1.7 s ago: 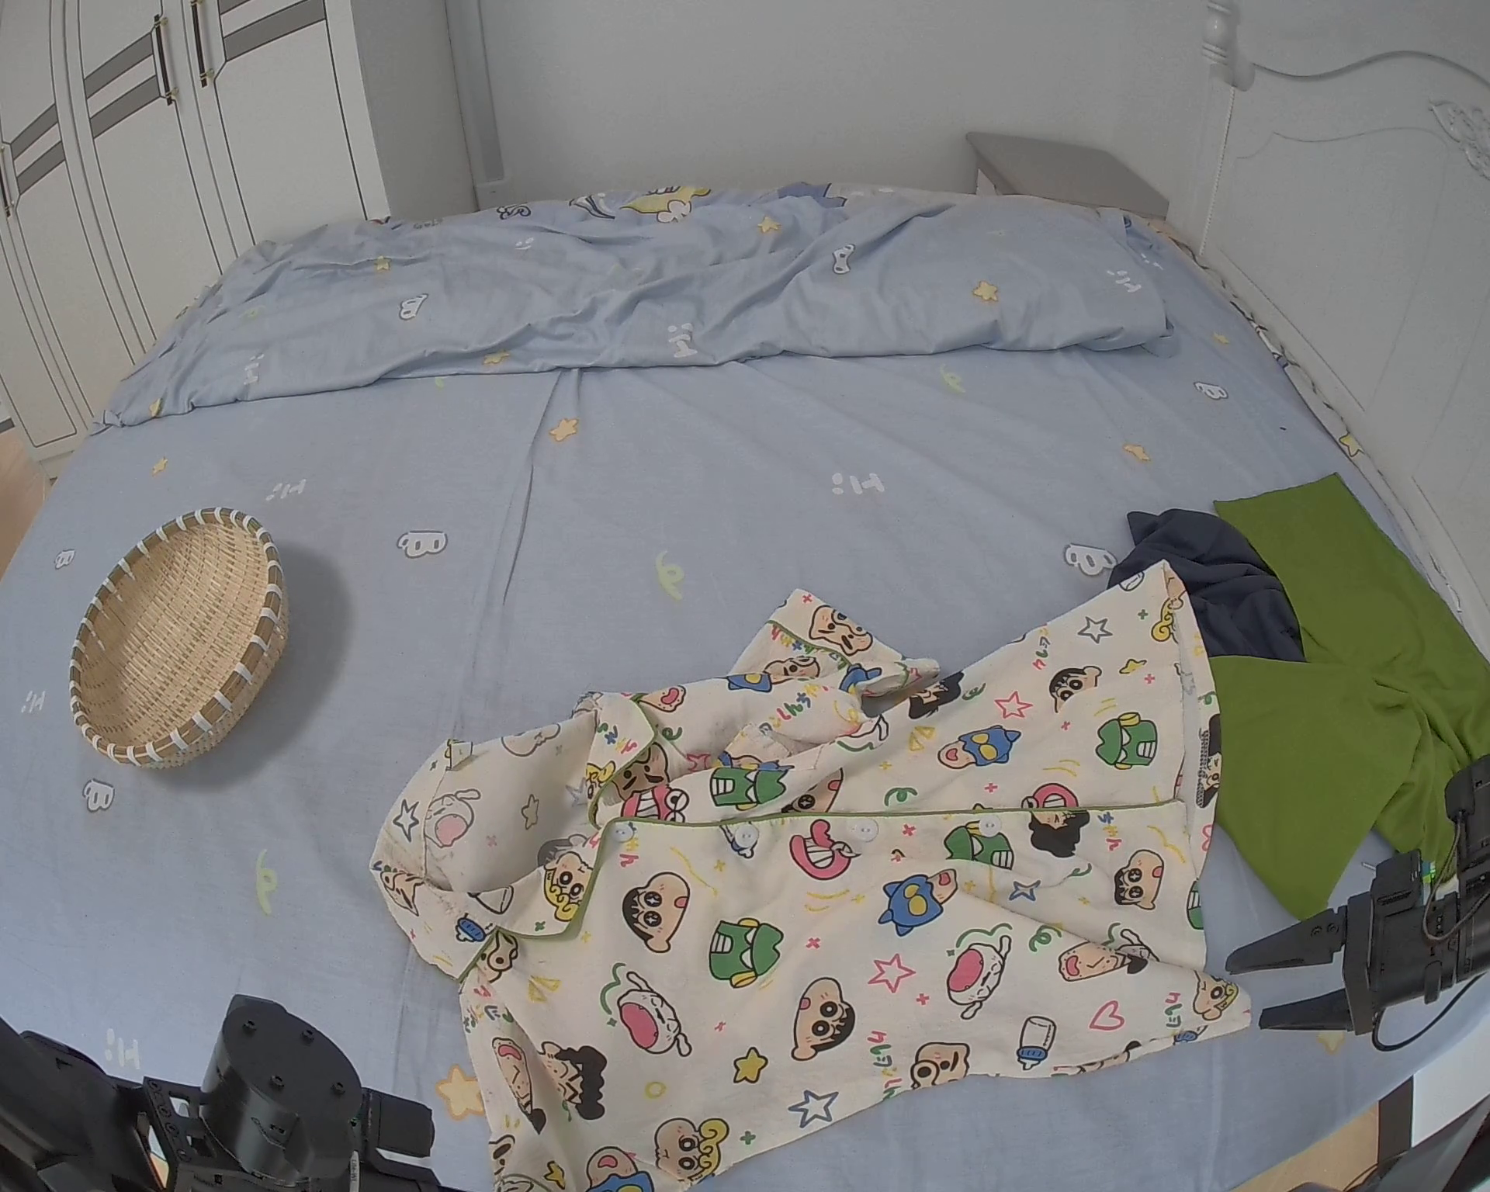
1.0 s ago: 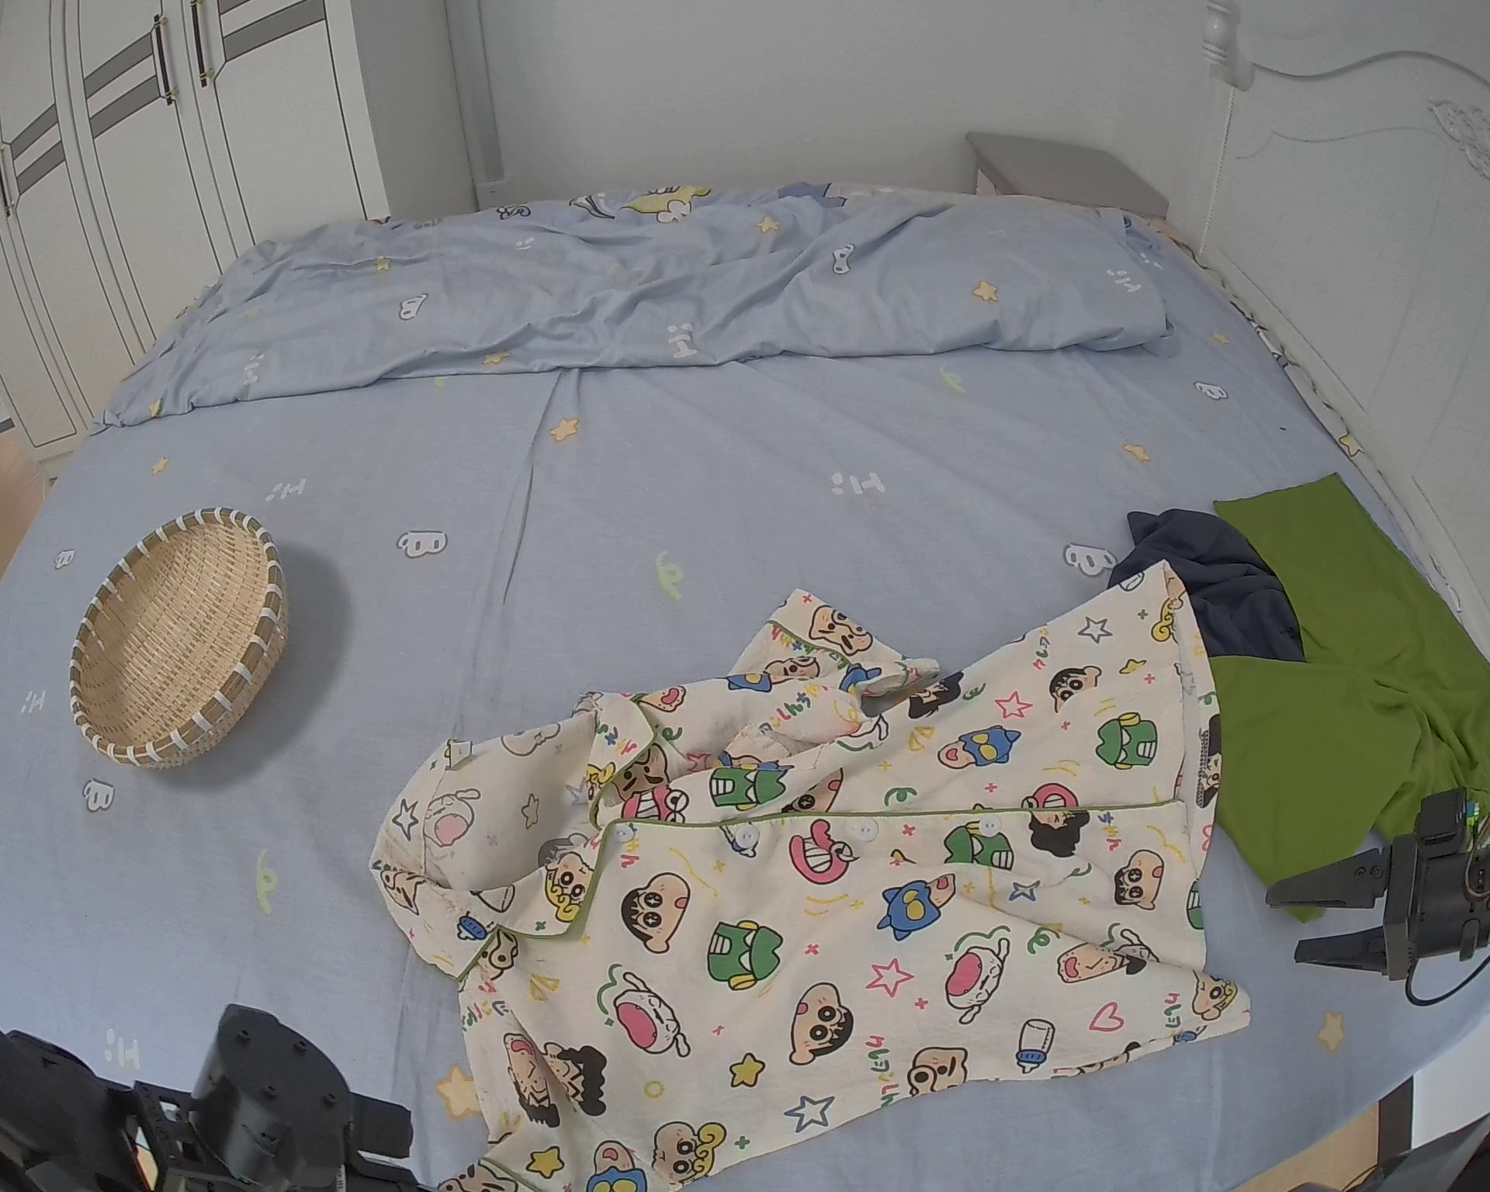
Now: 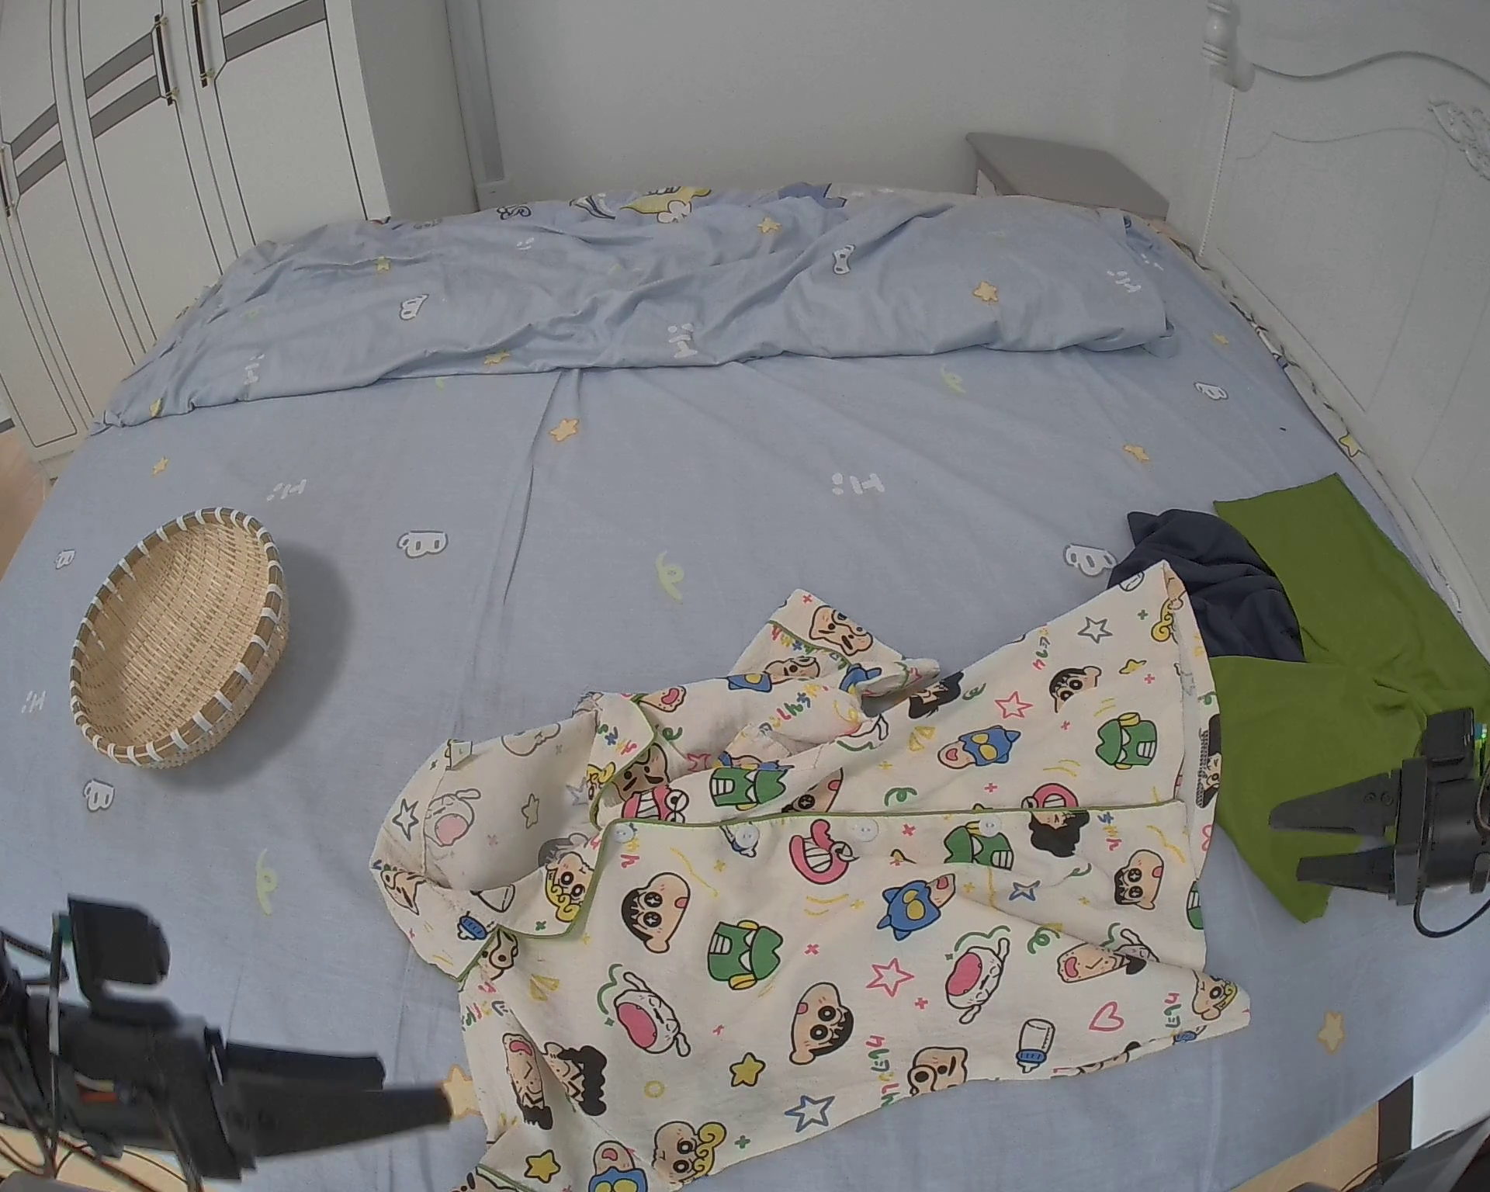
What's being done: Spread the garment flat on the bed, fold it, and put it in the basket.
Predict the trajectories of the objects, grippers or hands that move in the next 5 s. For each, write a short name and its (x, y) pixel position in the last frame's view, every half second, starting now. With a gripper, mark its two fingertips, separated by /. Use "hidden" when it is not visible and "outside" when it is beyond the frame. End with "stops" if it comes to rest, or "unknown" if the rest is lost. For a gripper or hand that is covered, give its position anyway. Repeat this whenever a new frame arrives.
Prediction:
cream cartoon-print pajama shirt: (827, 880) (827, 880) (827, 880) (827, 880) (827, 880) (827, 880) (822, 877) (810, 876) (793, 877) (777, 877) (771, 878)
robot's left gripper: (375, 1054)/(432, 1086) (413, 657)/(443, 564) (400, 675)/(447, 632) (397, 706)/(443, 682) (437, 726)/(484, 703) (480, 727)/(483, 726) (475, 722)/(477, 721) (389, 687)/(391, 685) (336, 680)/(339, 678) (263, 651)/(265, 649) (302, 658)/(307, 653)
robot's right gripper: (1268, 817)/(1294, 865) (1238, 642)/(1263, 683) (1217, 629)/(1243, 668) (1215, 645)/(1239, 680) (1208, 656)/(1232, 688) (1205, 662)/(1229, 694) stops

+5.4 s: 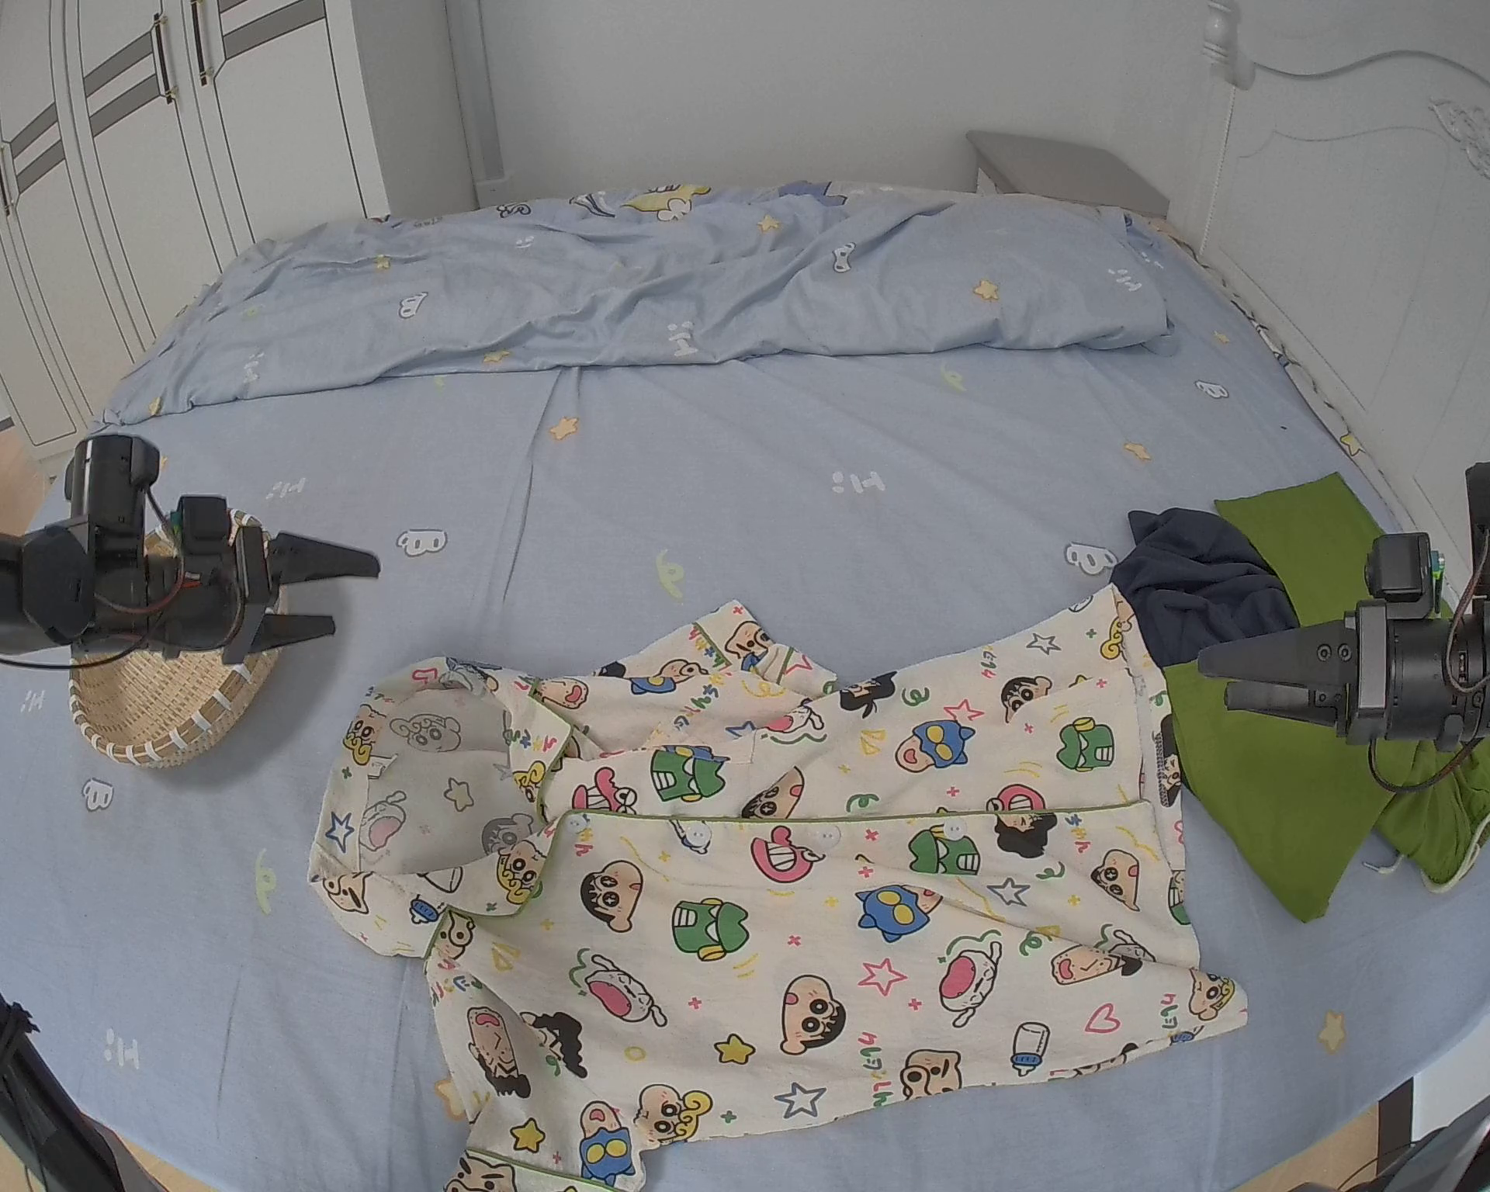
cream cartoon-print pajama shirt: (771, 878) (771, 878) (771, 878) (771, 878) (771, 878) (771, 878) (771, 878) (771, 878) (772, 906) (773, 929) (773, 926)
robot's left gripper: (333, 612)/(374, 554) (480, 514)/(533, 459) (531, 526)/(587, 472) (601, 510)/(659, 463) (629, 547)/(693, 517) (633, 535)/(705, 487) (649, 475)/(722, 408) (643, 468)/(717, 400) (643, 467)/(717, 400) (640, 561)/(722, 526) (642, 601)/(716, 610)
robot's right gripper: (1198, 664)/(1222, 695) (1210, 686)/(1231, 702) (1216, 688)/(1236, 698) (1210, 701)/(1230, 707) (1204, 710)/(1223, 709) (1205, 706)/(1224, 707) (1204, 702)/(1224, 705) (1203, 703)/(1223, 706) (1202, 704)/(1222, 707) stops

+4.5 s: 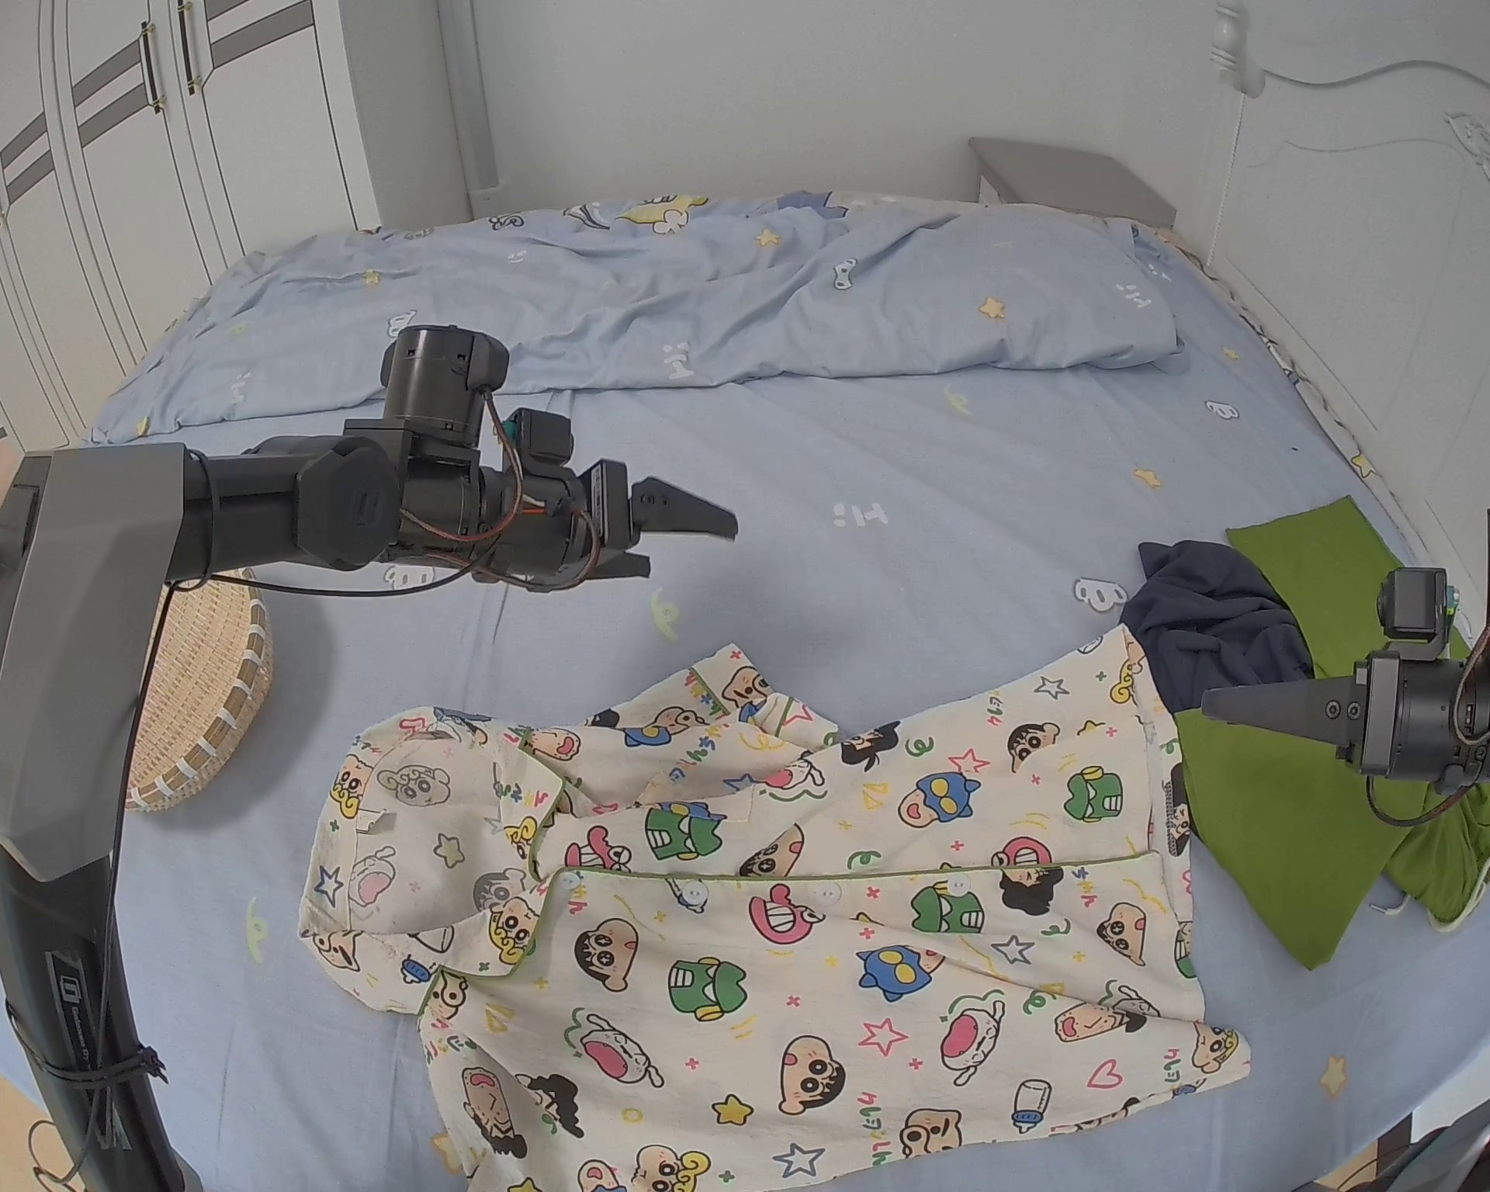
robot's left gripper: (640, 561)/(722, 526) (642, 601)/(716, 610) (672, 642)/(746, 653) (663, 670)/(736, 678) (689, 682)/(696, 682) (620, 649)/(625, 648) (537, 595)/(541, 592) (535, 587)/(539, 585) (507, 593)/(511, 589) (475, 621)/(478, 617) (466, 688)/(470, 684)
robot's right gripper: (1201, 705)/(1222, 708) (1199, 715)/(1219, 715) (1201, 715)/(1221, 715) (1202, 715)/(1222, 715) (1201, 712)/(1221, 709) (1199, 717)/(1219, 714) (1166, 617)/(1191, 625) (1085, 582)/(1123, 595) (1075, 608)/(1116, 623) stops

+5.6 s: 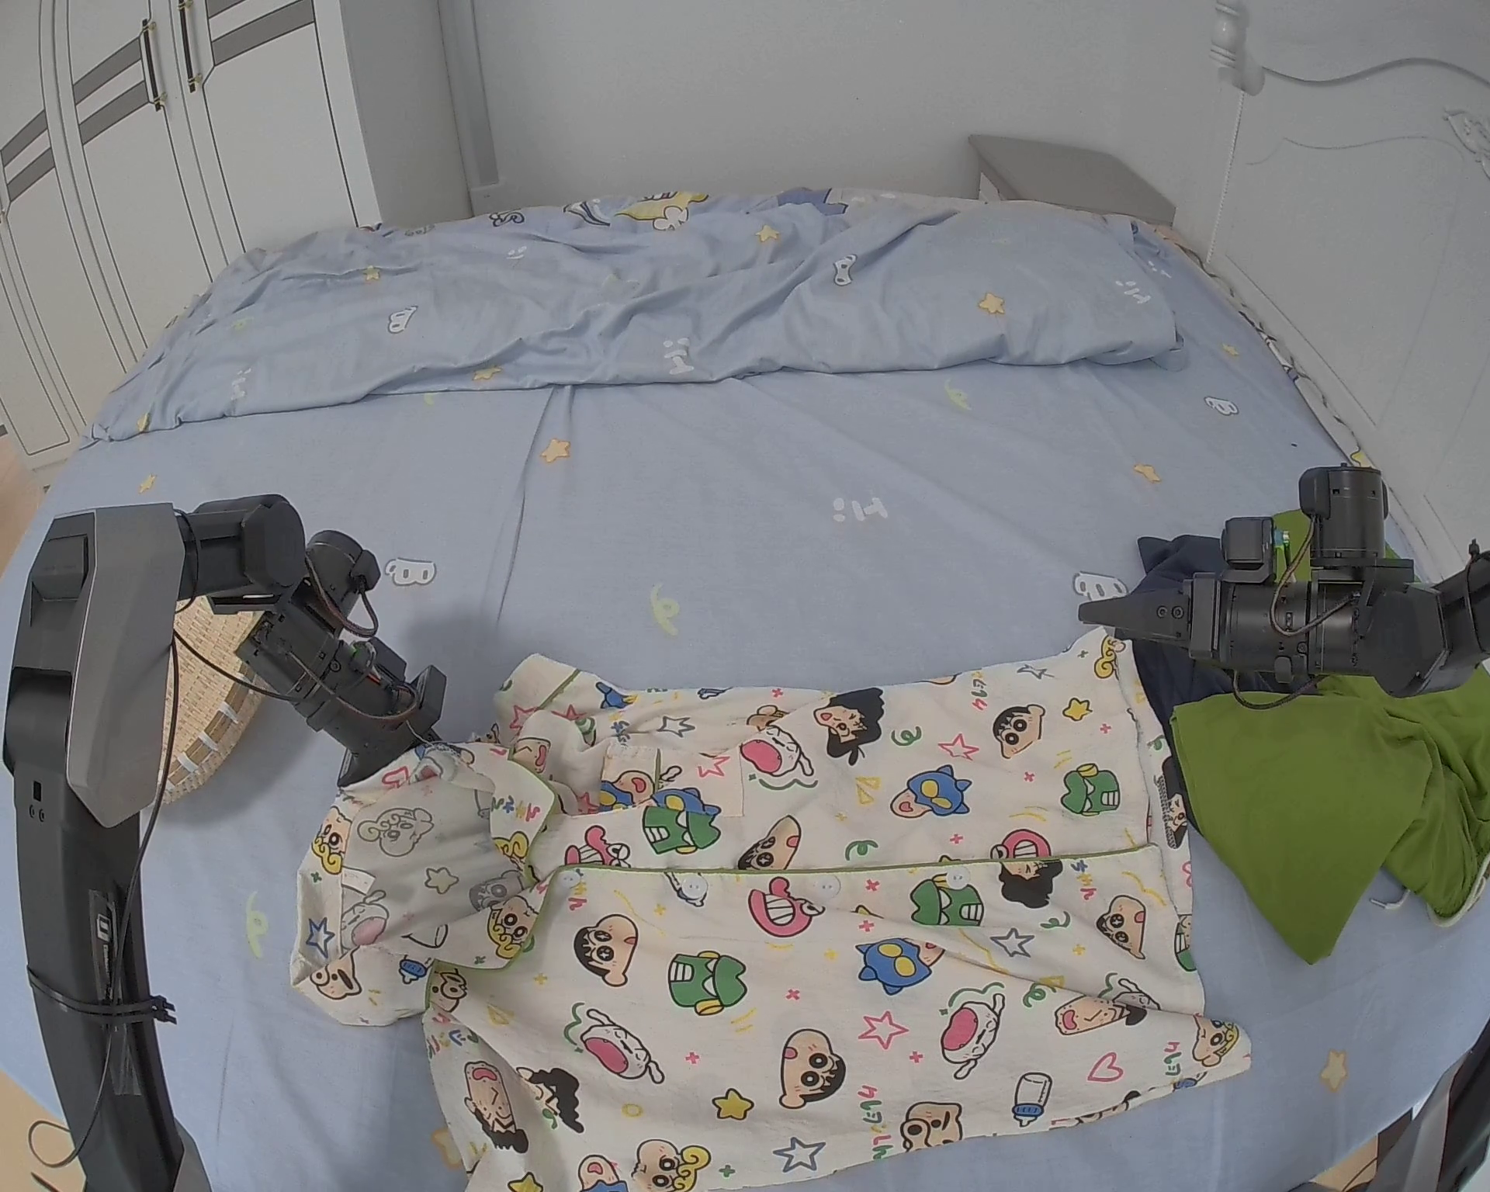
cream cartoon-print pajama shirt: (771, 915) (780, 929) (790, 937) (794, 941) (796, 938) (796, 938) (796, 938) (794, 943) (781, 921) (770, 902) (762, 888)
robot's left gripper: (467, 798)/(471, 794) (475, 872)/(479, 869) (466, 898)/(471, 895) (466, 906)/(471, 902) (486, 896)/(492, 892) (499, 888)/(504, 885) (507, 905)/(513, 901) (472, 892)/(478, 888) (485, 680)/(491, 678) (461, 531)/(466, 530) (435, 498)/(439, 496)
robot's right gripper: (1077, 615)/(1119, 627) (1077, 616)/(1119, 628) (1077, 617)/(1119, 628) (1082, 610)/(1123, 622) (1082, 610)/(1123, 622) (1081, 610)/(1122, 622) (1081, 610)/(1122, 622) (1082, 609)/(1123, 622) (1084, 607)/(1124, 619) (1072, 587)/(1118, 597) (1029, 597)/(1082, 609)

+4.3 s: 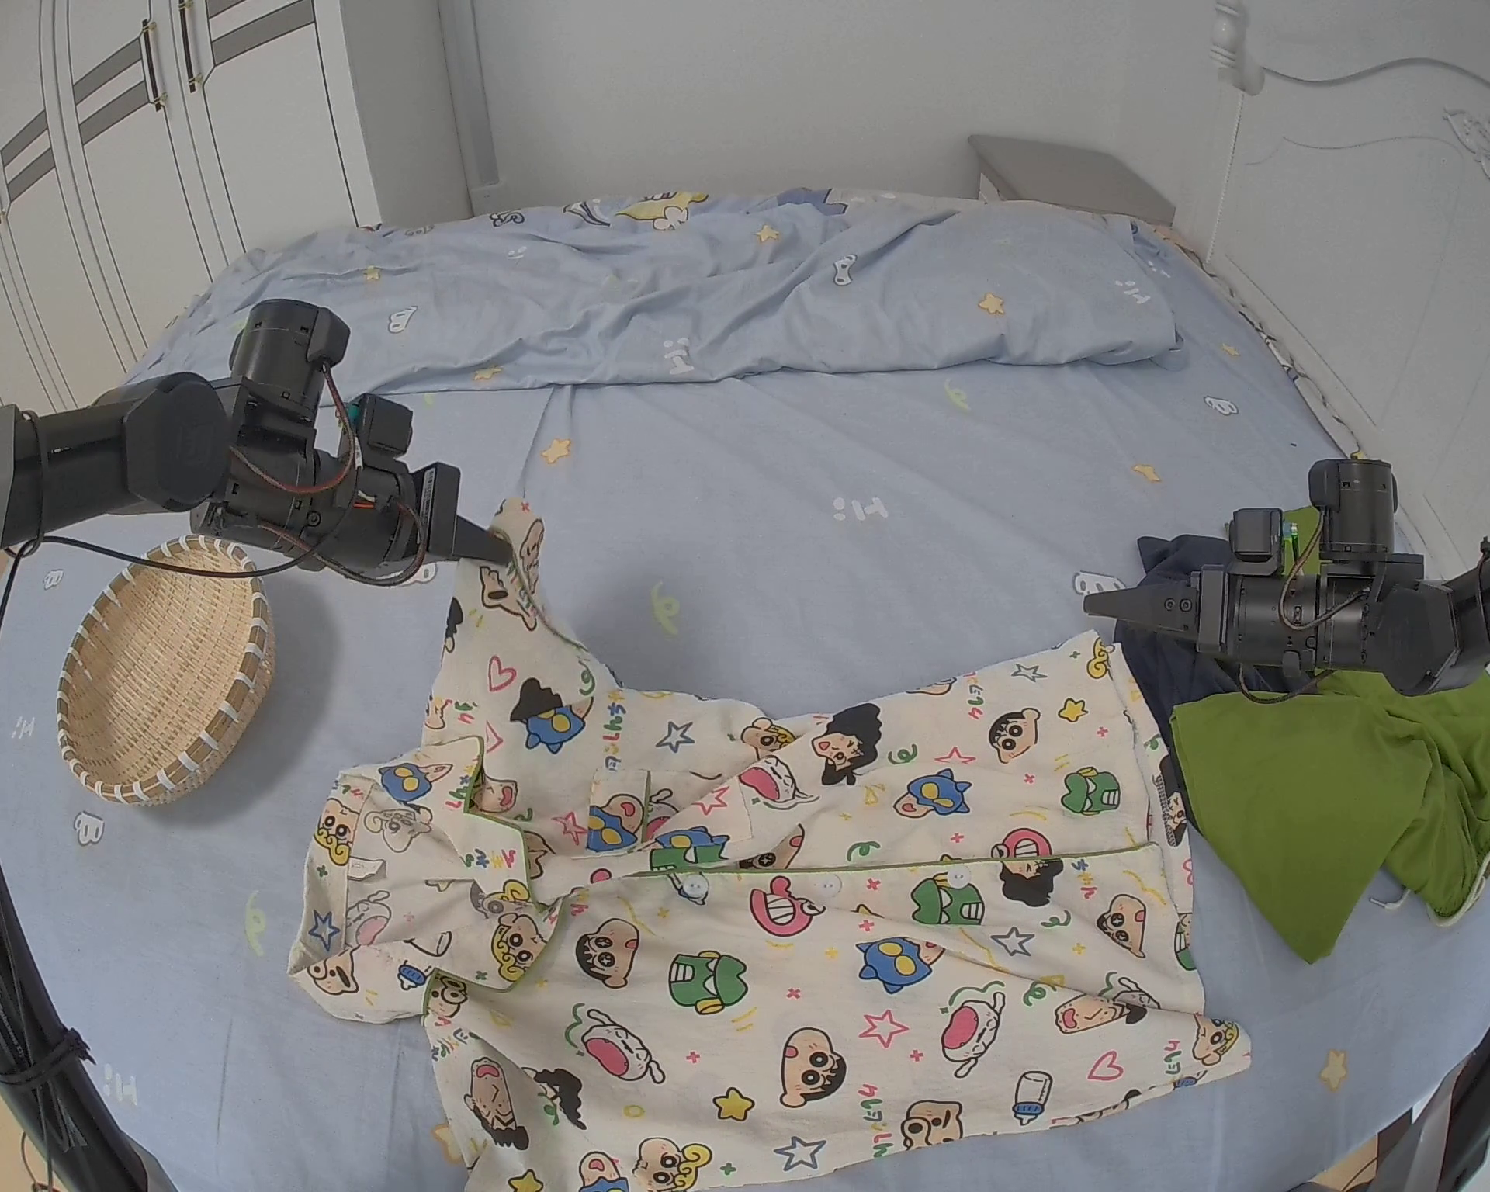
cream cartoon-print pajama shirt: (773, 908) (765, 894) (757, 880) (757, 881) (757, 882) (757, 874) (757, 861) (757, 850) stops
robot's left gripper: (496, 545)/(500, 544) (437, 495)/(441, 494) (418, 503)/(422, 502) (423, 519)/(427, 518) (425, 522)/(429, 521) (417, 508)/(422, 507) (419, 485)/(423, 484) (429, 480)/(433, 478) (454, 489)/(458, 487) (466, 506)/(470, 504) (467, 449)/(471, 448)
robot's right gripper: (1082, 605)/(1123, 617) (1032, 579)/(1085, 591) (1031, 610)/(1085, 622) (1037, 626)/(1091, 632) (1040, 640)/(1072, 643) (1055, 626)/(1058, 626) (1057, 583)/(1060, 584) (1071, 559)/(1075, 560) (1080, 553)/(1083, 554) (1057, 544)/(1105, 568) (1053, 539)/(1110, 567)

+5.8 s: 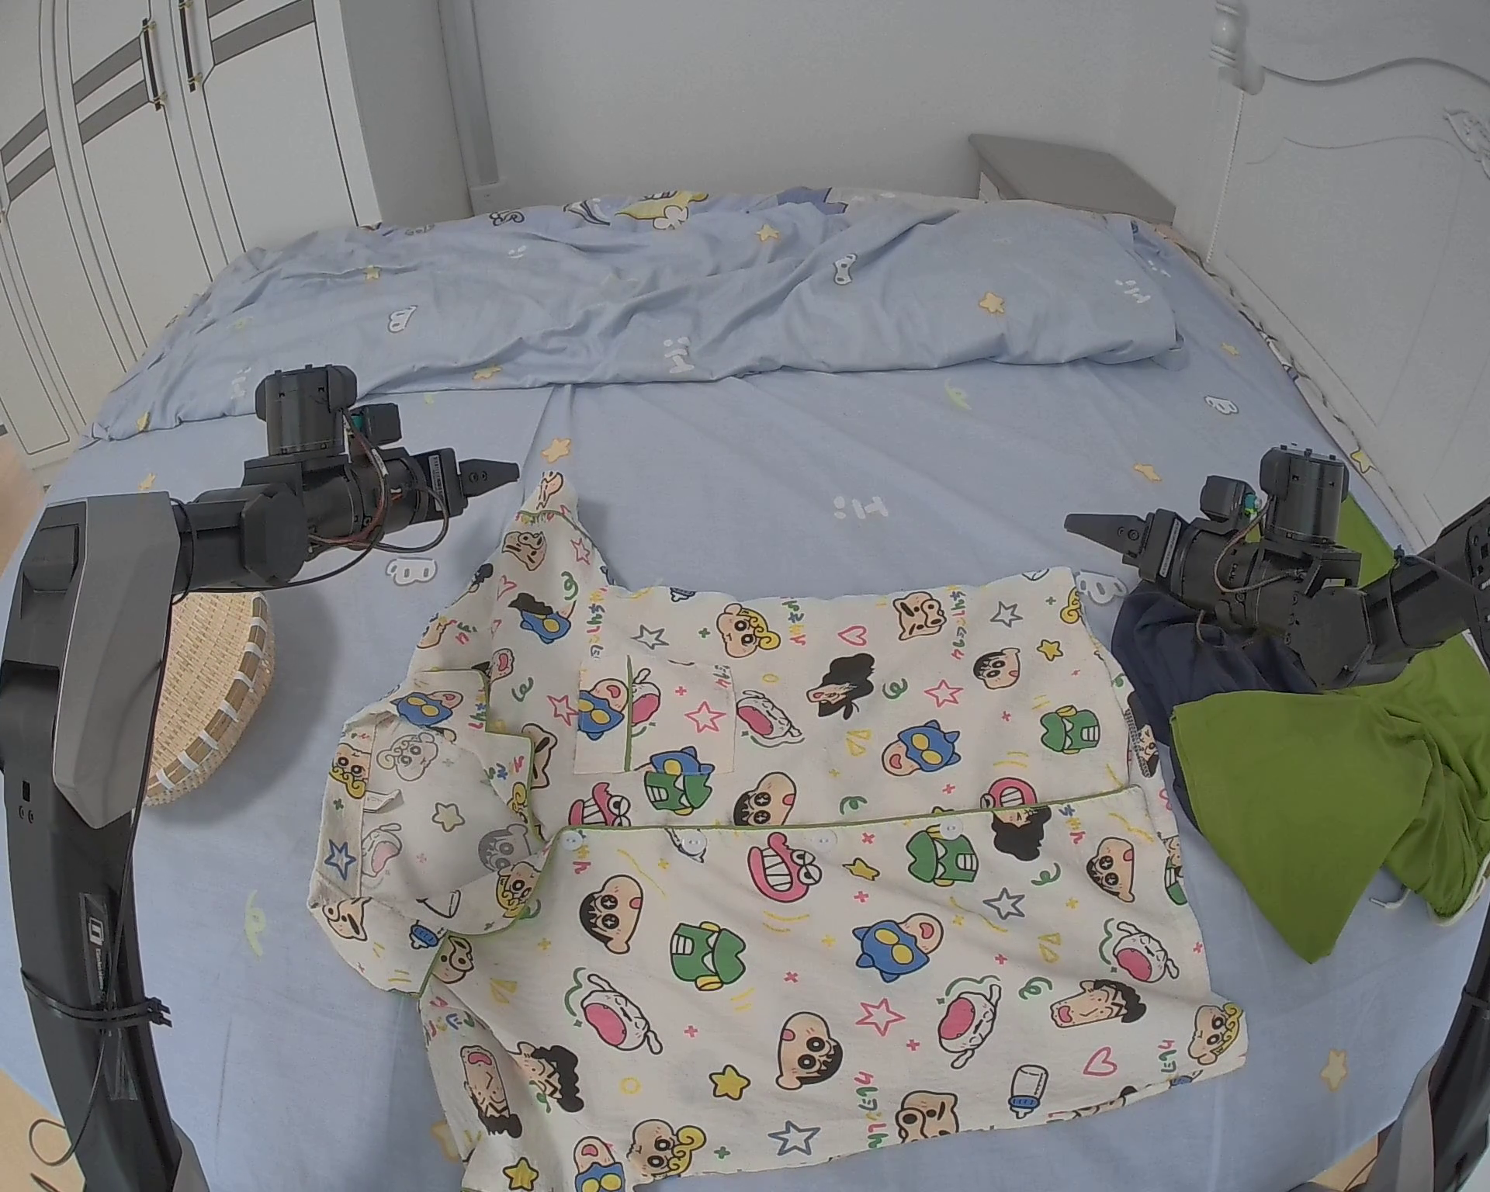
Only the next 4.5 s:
robot's left gripper: (425, 481)/(503, 468) (416, 525)/(499, 501) (388, 655)/(473, 610) (411, 956)/(468, 929) (425, 1111)/(482, 1146) outside (442, 1184)/outside (364, 1061)/(424, 1063) (262, 867)/(307, 827) (288, 916)/(339, 880)
robot's right gripper: (1062, 525)/(1118, 555) (1064, 525)/(1119, 557) (1092, 561)/(1146, 600) (1135, 775)/(1187, 808) (1162, 780)/(1205, 808) (1166, 750)/(1207, 778) (1166, 753)/(1206, 781) (1169, 743)/(1208, 770) (1179, 689)/(1215, 718) (1179, 669)/(1215, 696)

